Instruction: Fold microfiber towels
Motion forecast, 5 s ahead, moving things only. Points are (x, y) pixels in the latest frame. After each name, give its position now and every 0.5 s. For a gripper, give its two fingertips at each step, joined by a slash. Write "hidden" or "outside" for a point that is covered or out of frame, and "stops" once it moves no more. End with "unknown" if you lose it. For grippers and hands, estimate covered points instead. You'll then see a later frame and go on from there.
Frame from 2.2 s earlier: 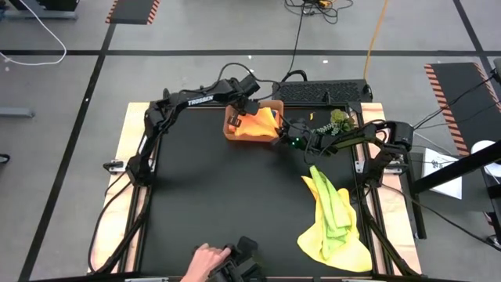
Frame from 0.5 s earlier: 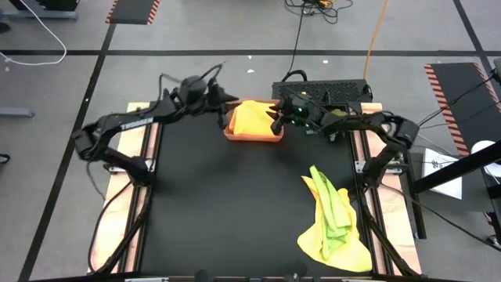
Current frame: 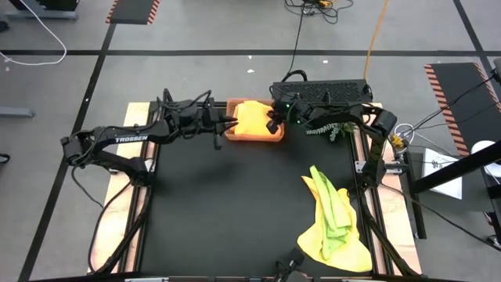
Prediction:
left gripper: (238, 119)/(238, 123) (237, 120)/(237, 124) (241, 142)/(241, 146) (243, 169)/(243, 173) (245, 188)/(244, 192) (247, 193)/(246, 198) stops
right gripper: (269, 108)/(266, 114) (275, 109)/(273, 114) (285, 133)/(287, 142) (298, 158)/(301, 170) (311, 172)/(312, 185) (319, 188)/(322, 199) (322, 199)/(329, 211) (325, 209)/(336, 219) (328, 216)/(341, 222) (330, 210)/(343, 216) (330, 206)/(342, 211)

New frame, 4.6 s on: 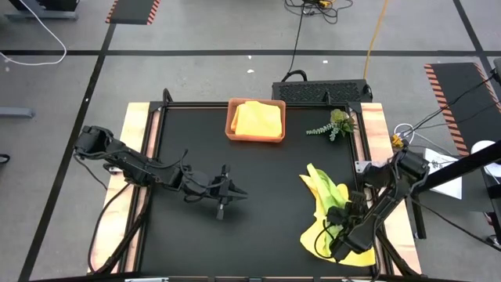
green microfiber towel: (332, 207) (332, 207) (332, 207) (332, 207) (333, 207) (333, 208) (333, 208) (333, 208) (332, 208) (327, 208) (320, 210)
left gripper: (248, 193)/(247, 198) (248, 193)/(247, 198) (254, 190)/(254, 194) (255, 190)/(255, 194) (255, 190)/(255, 194) (255, 190)/(255, 194) (257, 189)/(257, 194) (257, 191)/(257, 196) (257, 189)/(257, 194) (259, 185)/(259, 190) (262, 183)/(262, 190)
right gripper: (330, 209)/(343, 215) (330, 205)/(342, 211) (333, 200)/(343, 205) (333, 193)/(342, 200) (331, 189)/(339, 197) (330, 189)/(336, 195) (321, 187)/(328, 196) (317, 186)/(323, 193) (320, 187)/(322, 190) (314, 190)/(316, 193) (308, 192)/(309, 195)

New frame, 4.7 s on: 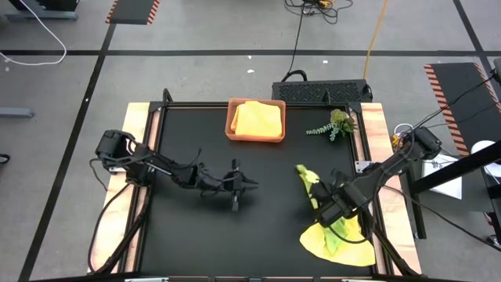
green microfiber towel: (326, 208) (316, 212) (307, 215) (297, 214) (288, 212) (278, 210) (261, 219) (244, 229) (244, 222) (249, 205) (255, 201)
left gripper: (259, 183)/(259, 188) (264, 182)/(264, 190) (270, 181)/(270, 193) (260, 182)/(260, 192) (247, 184)/(247, 190) (233, 186)/(233, 188) (214, 204)/(213, 206) (194, 222)/(193, 225) (200, 206)/(199, 209) (209, 189)/(207, 193) (217, 190)/(215, 196)
right gripper: (312, 191)/(313, 194) (306, 193)/(307, 196) (300, 195)/(301, 198) (296, 196)/(297, 199) (293, 198)/(293, 200) (289, 199)/(290, 201) (282, 211)/(283, 213) (276, 222)/(276, 226) (274, 201)/(274, 203) (275, 183)/(276, 185) (278, 179)/(278, 182)

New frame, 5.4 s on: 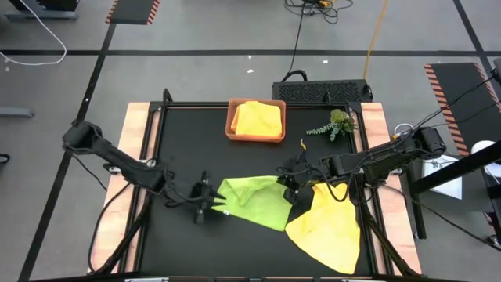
left gripper: (227, 198)/(226, 204) (240, 194)/(241, 206) (239, 195)/(238, 208) (236, 196)/(235, 207) (235, 197)/(235, 206) (236, 199)/(236, 205) (236, 200)/(236, 203) (236, 198)/(236, 201) (233, 199)/(233, 202) (232, 196)/(231, 204) (228, 199)/(225, 211)
right gripper: (277, 179)/(278, 182) (277, 179)/(278, 181) (277, 179)/(278, 181) (277, 179)/(278, 181) (277, 179)/(278, 181) (278, 179)/(278, 182) (281, 177)/(282, 181) (289, 171)/(290, 176) stops

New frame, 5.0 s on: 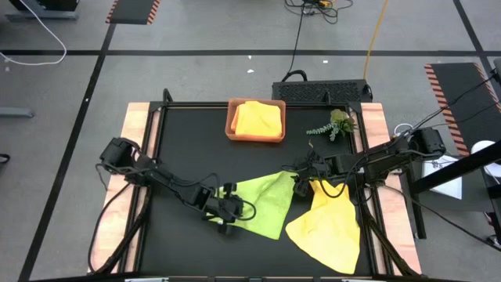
left gripper: (228, 199)/(225, 211) (228, 195)/(227, 207) (228, 195)/(227, 207) (228, 195)/(227, 207) (228, 195)/(227, 207) (227, 197)/(227, 201) (223, 194)/(223, 197) (219, 187)/(219, 190) (215, 179)/(215, 182) (213, 175)/(213, 178) (212, 191)/(211, 194)
right gripper: (291, 172)/(292, 178) (291, 172)/(292, 178) (292, 168)/(293, 178) (295, 165)/(295, 175) (295, 166)/(296, 175) (295, 168)/(296, 172) (293, 170)/(293, 173) (290, 176)/(291, 179) (288, 184)/(289, 187) (287, 190)/(287, 193) (286, 203)/(286, 205)

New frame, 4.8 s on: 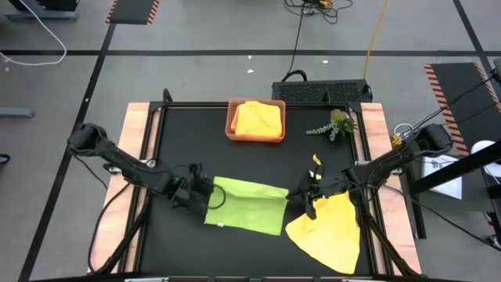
green microfiber towel: (247, 206) (247, 209) (247, 211) (247, 212) (247, 213) (247, 220) stops
left gripper: (214, 183)/(213, 186) (209, 204)/(209, 207) (206, 216)/(205, 221) (207, 214)/(205, 224) (219, 205)/(216, 217) (222, 210)/(217, 220) (221, 218)/(216, 229) (218, 228)/(211, 237) (230, 232)/(225, 239) (243, 230)/(240, 235) (253, 220)/(252, 226)
right gripper: (287, 196)/(287, 198) (284, 213)/(285, 215) (284, 225)/(286, 230) (279, 225)/(282, 233) (268, 214)/(269, 221) (268, 205)/(269, 211) (268, 200)/(269, 207) (271, 208)/(271, 216) (278, 206)/(278, 215) (284, 202)/(284, 213) (286, 201)/(285, 213)

